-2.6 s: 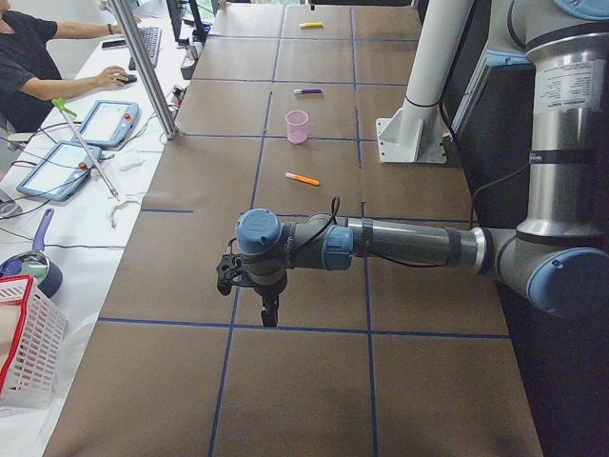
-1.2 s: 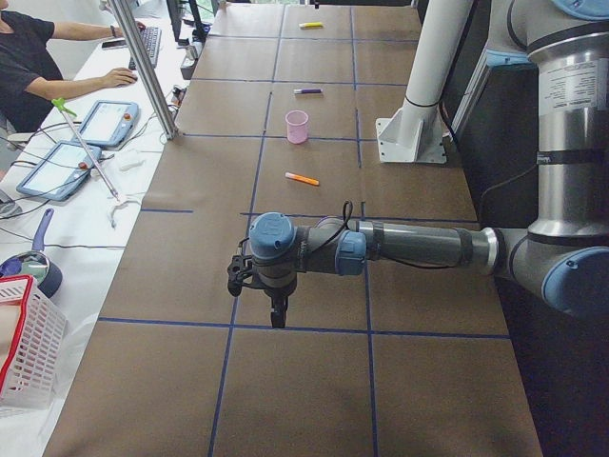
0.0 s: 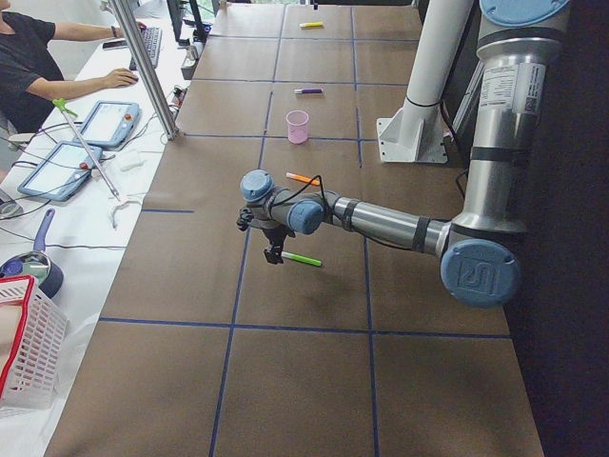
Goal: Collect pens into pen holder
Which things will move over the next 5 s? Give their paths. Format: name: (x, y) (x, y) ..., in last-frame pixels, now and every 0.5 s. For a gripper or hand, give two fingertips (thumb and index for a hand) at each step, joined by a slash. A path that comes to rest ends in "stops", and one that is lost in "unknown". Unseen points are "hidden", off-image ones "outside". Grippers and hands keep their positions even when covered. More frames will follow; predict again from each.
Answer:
green highlighter pen: (302, 259) (302, 259) (302, 259) (302, 259) (301, 258) (298, 252) (289, 225) (282, 180) (284, 141) (287, 102) (290, 95)
human hand on the right: (137, 31)/(147, 27) (139, 32)/(150, 29) (140, 34)/(153, 31) (139, 37)/(151, 35) (127, 46)/(136, 44) (121, 41)/(130, 38) (120, 44)/(129, 41) (122, 51)/(131, 48) (122, 54)/(131, 51) stops
robot's left gripper: (280, 263)/(292, 239) (286, 253)/(297, 232) (288, 259)/(298, 241) (292, 262)/(300, 248) (295, 264)/(300, 253) (294, 257)/(296, 253) (284, 230)/(286, 227) (274, 164)/(277, 161) (281, 110)/(284, 108) (282, 90)/(285, 88) (290, 96)/(293, 94)

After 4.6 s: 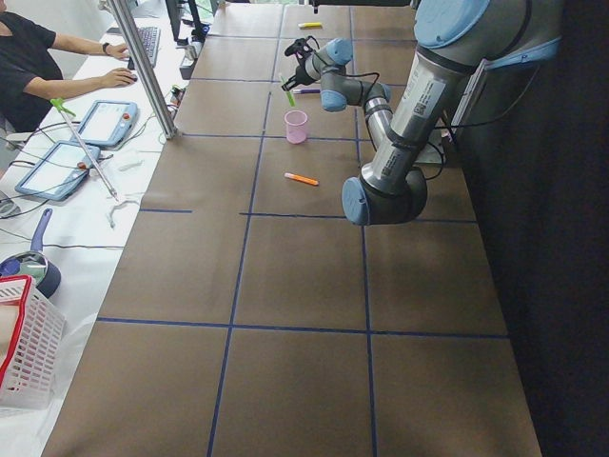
green highlighter pen: (287, 90) (292, 96) (296, 102) (296, 110) (296, 118) (296, 125) stops
human hand on the right: (123, 58)/(131, 54) (123, 58)/(132, 54) (124, 58)/(132, 53) (124, 58)/(132, 53) (124, 57)/(132, 53) (124, 57)/(132, 52) (122, 55)/(130, 48) (120, 52)/(127, 44) (67, 32)/(69, 25) (3, 10)/(0, 3) (2, 13)/(0, 6)
robot's left gripper: (284, 89)/(287, 87) (292, 97)/(294, 95) (293, 101)/(295, 100) (290, 105)/(296, 101) (288, 103)/(301, 92) (276, 114)/(285, 98) (263, 139)/(271, 123) (263, 148)/(270, 131) stops
robot's right gripper: (317, 15)/(315, 7) (317, 15)/(315, 8) (317, 15)/(316, 8) (317, 15)/(316, 8) (317, 16)/(316, 9) (307, 19)/(306, 12) (305, 24)/(305, 17) (308, 25)/(307, 19) (306, 25)/(306, 19) (307, 27)/(306, 21) (308, 28)/(308, 24)

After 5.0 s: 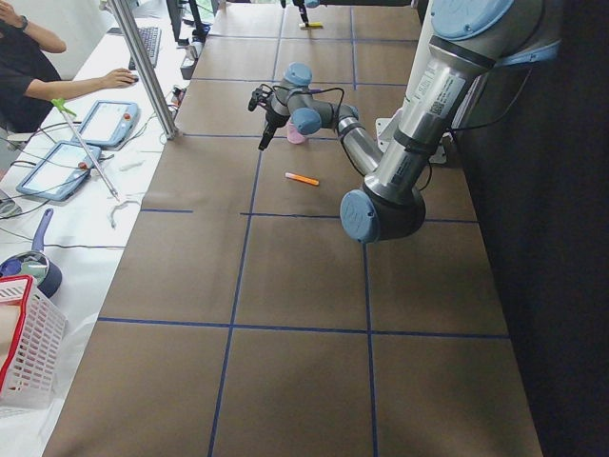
yellow highlighter pen: (311, 25) (311, 25) (311, 25) (309, 24) (304, 24) (291, 29) (277, 34) (272, 44) (277, 61) (282, 78) hidden
human hand on the left: (128, 71)/(138, 76) (128, 71)/(138, 76) (128, 71)/(138, 76) (126, 71)/(135, 75) (124, 68)/(132, 71) (123, 55)/(130, 58) (122, 43)/(128, 45) (121, 37)/(126, 39) stops
human hand on the right: (2, 13)/(0, 6) (2, 13)/(0, 6) (2, 13)/(0, 7) (15, 32)/(10, 26) (26, 48)/(19, 43) outside outside outside outside outside outside
robot's left gripper: (261, 150)/(268, 134) (262, 152)/(269, 136) (261, 151)/(268, 135) (260, 150)/(268, 134) (261, 147)/(268, 131) (261, 147)/(269, 130) (262, 154)/(269, 138) (264, 162)/(271, 146) stops
robot's right gripper: (308, 28)/(308, 24) (310, 27)/(309, 25) (310, 27)/(309, 25) (310, 27)/(309, 25) (304, 25)/(304, 23) (289, 20)/(289, 19) (273, 24)/(273, 23) (267, 46)/(266, 45) (268, 64)/(267, 62) (282, 83)/(280, 81) (293, 93)/(291, 91)

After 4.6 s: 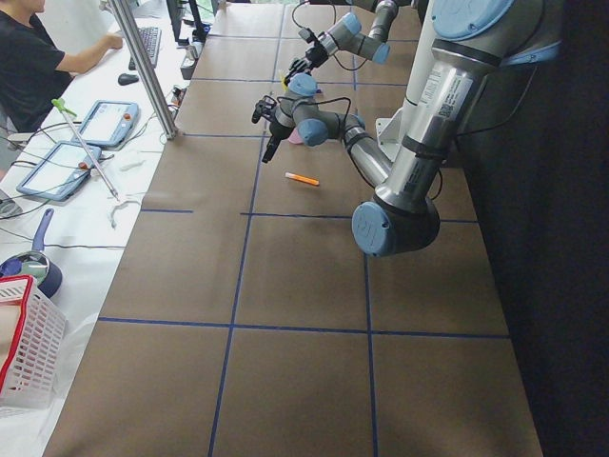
robot's left gripper: (265, 162)/(271, 146) (265, 164)/(271, 148) (266, 165)/(272, 148) (280, 171)/(286, 155) (291, 178)/(301, 163) (292, 175)/(302, 163) (289, 176)/(299, 162) (284, 179)/(295, 166) (286, 182)/(295, 171) (289, 182)/(295, 175) (293, 181)/(298, 175)
robot's right gripper: (285, 86)/(283, 84) (296, 96)/(294, 94) (302, 101)/(297, 93) (293, 97)/(287, 86) (277, 81)/(273, 71) (273, 66)/(270, 57) (275, 62)/(273, 54) (278, 61)/(277, 53) stops

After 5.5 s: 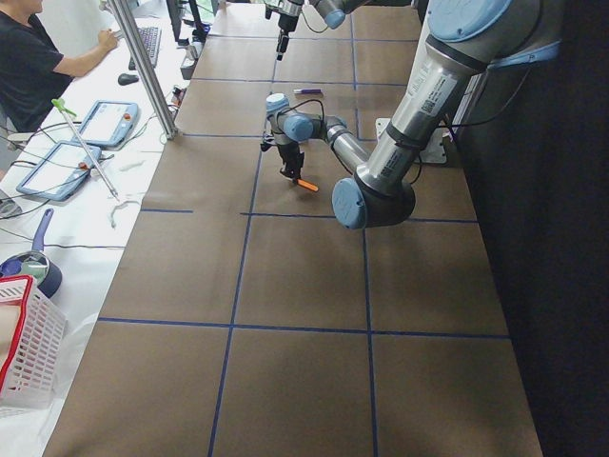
orange highlighter pen: (304, 184) (301, 163) (299, 142) (299, 122) (303, 107) (302, 101) (297, 102) (296, 116) (297, 127) hidden hidden
robot's left gripper: (297, 184)/(299, 181) (298, 179)/(301, 176) (298, 150)/(301, 147) (289, 115)/(292, 112) (297, 98)/(300, 96) (298, 96)/(300, 93) (293, 98)/(295, 95) (291, 104)/(295, 99) (290, 104)/(300, 92) (280, 130)/(291, 117) (270, 160)/(281, 147)
robot's right gripper: (279, 61)/(278, 54) (279, 61)/(278, 54) (278, 60)/(278, 52) (278, 59)/(277, 51) (278, 59)/(277, 51) (278, 59)/(277, 51) (277, 59)/(277, 51) (277, 59)/(277, 51) (281, 61)/(280, 52) (293, 72)/(293, 63) (303, 83)/(301, 73)

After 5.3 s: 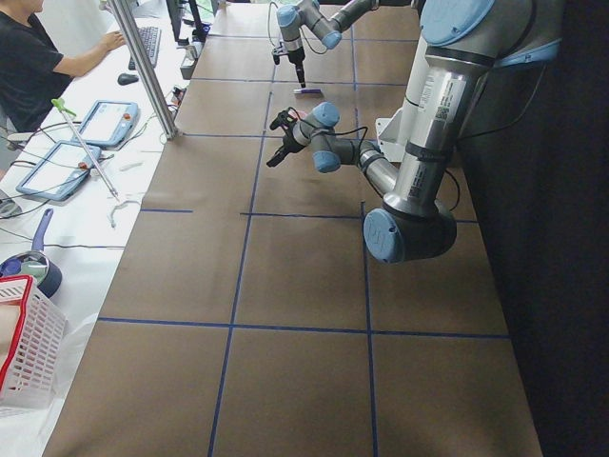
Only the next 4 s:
purple highlighter pen: (307, 91) (307, 91) (307, 91) (307, 91) (307, 91) (306, 90) (303, 92) (299, 95) (295, 97)
robot's right gripper: (304, 88)/(303, 78) (306, 93)/(305, 84) (308, 95)/(307, 87) (309, 95)/(308, 89) (309, 95)/(308, 91) (308, 94)/(308, 92) (297, 93)/(297, 91) (291, 96)/(291, 94) (293, 101)/(293, 99)

